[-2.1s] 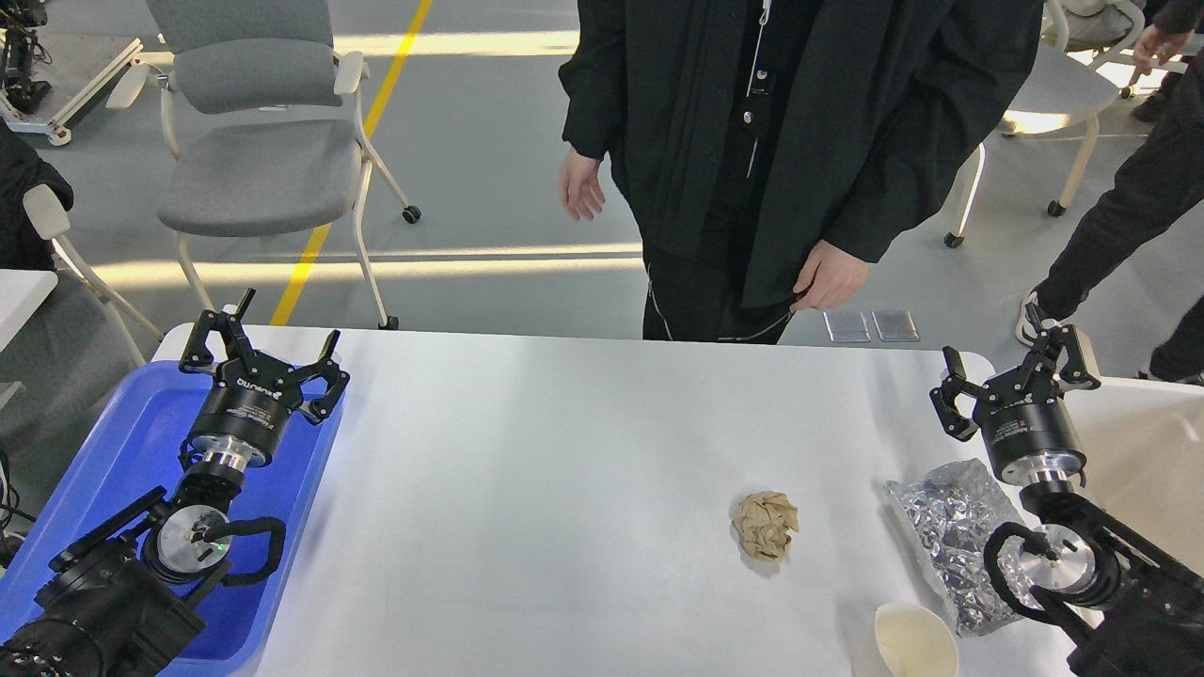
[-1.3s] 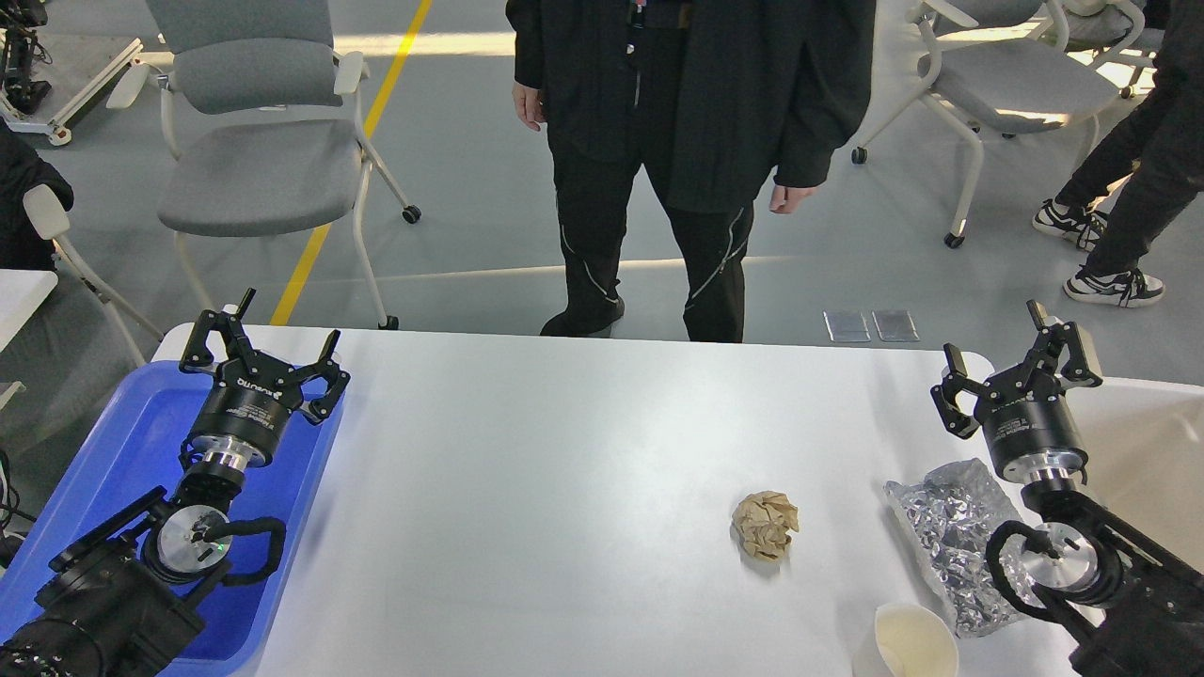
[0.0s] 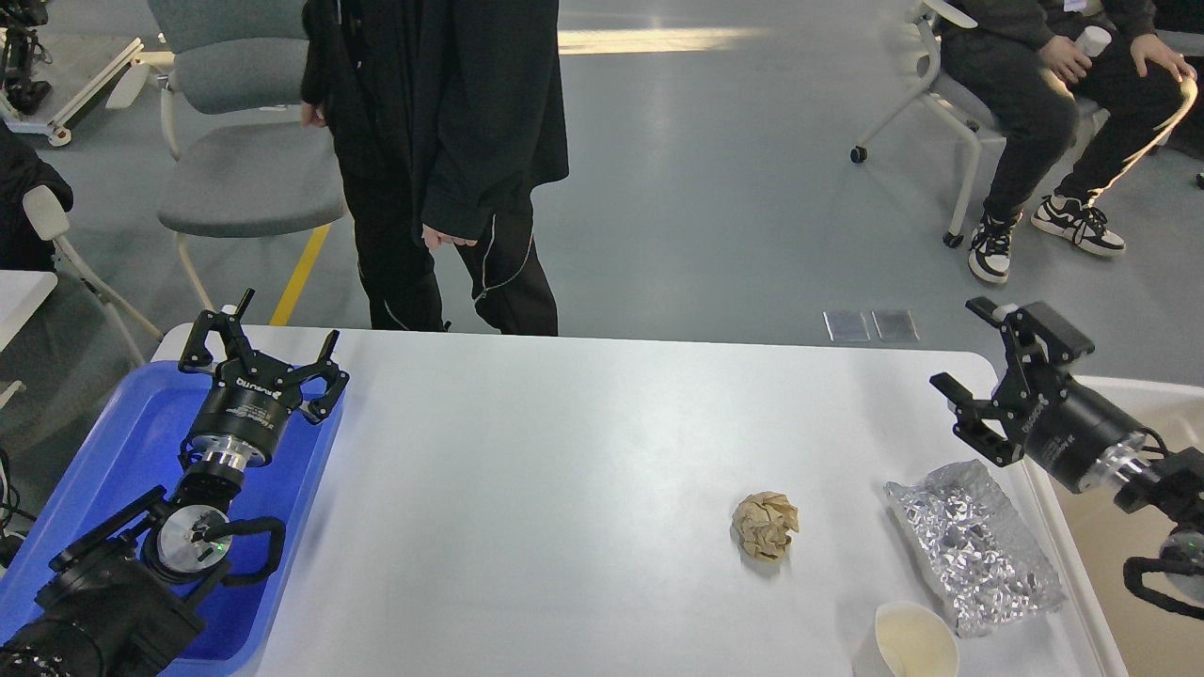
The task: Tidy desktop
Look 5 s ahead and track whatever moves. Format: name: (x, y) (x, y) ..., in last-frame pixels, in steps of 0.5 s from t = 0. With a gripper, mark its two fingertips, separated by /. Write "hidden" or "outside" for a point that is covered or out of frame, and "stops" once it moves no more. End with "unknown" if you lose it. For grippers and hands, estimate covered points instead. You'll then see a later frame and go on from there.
robot's right gripper: (974, 276)/(934, 343) (937, 317)/(939, 375) (921, 365)/(959, 398) (943, 435)/(1003, 434) (944, 491)/(1003, 470) (914, 536)/(971, 518) (892, 581)/(948, 565) (884, 582)/(940, 568) (887, 603)/(943, 590) (887, 612)/(940, 598) (907, 610)/(907, 610)

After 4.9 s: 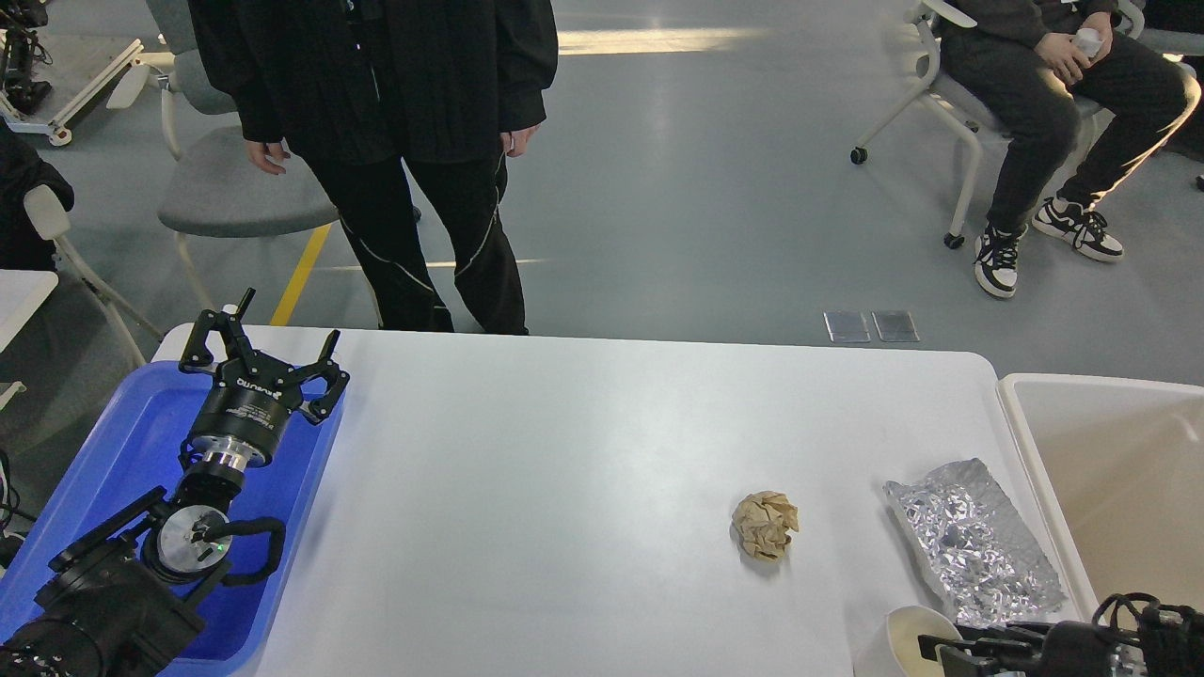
white paper cup: (910, 653) (920, 645) (947, 523) (981, 390) (1035, 355) (1099, 344) (1166, 360) (1202, 432) (1202, 498) (1202, 523) (1202, 533)
robot's right gripper: (906, 611)/(906, 611) (911, 607)/(911, 607) (940, 488)/(940, 488) (971, 360)/(971, 360) (1000, 297)/(1000, 297) (1072, 284)/(1072, 284) (1179, 322)/(1179, 322) outside outside outside outside

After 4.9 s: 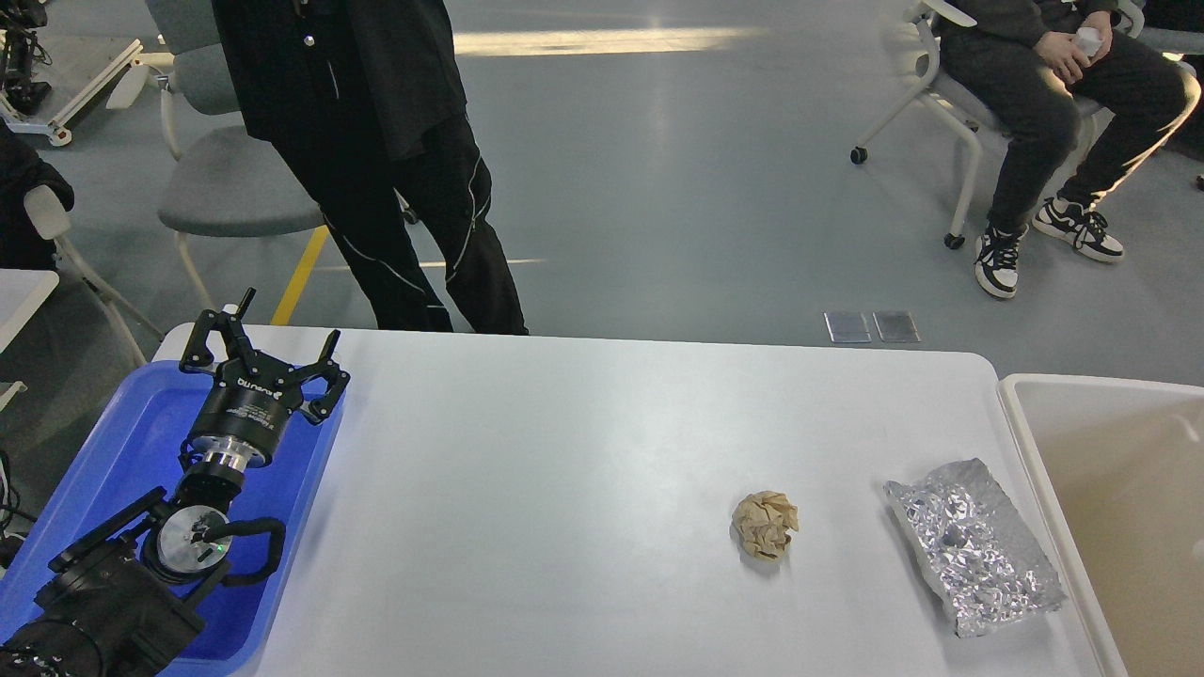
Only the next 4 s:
white paper cup: (1202, 530) (1202, 540) (1186, 552) hidden hidden hidden hidden hidden hidden
robot's right gripper: outside outside outside outside outside outside (1171, 264)/(1113, 328) (1057, 236)/(995, 296) (1031, 267)/(964, 316)

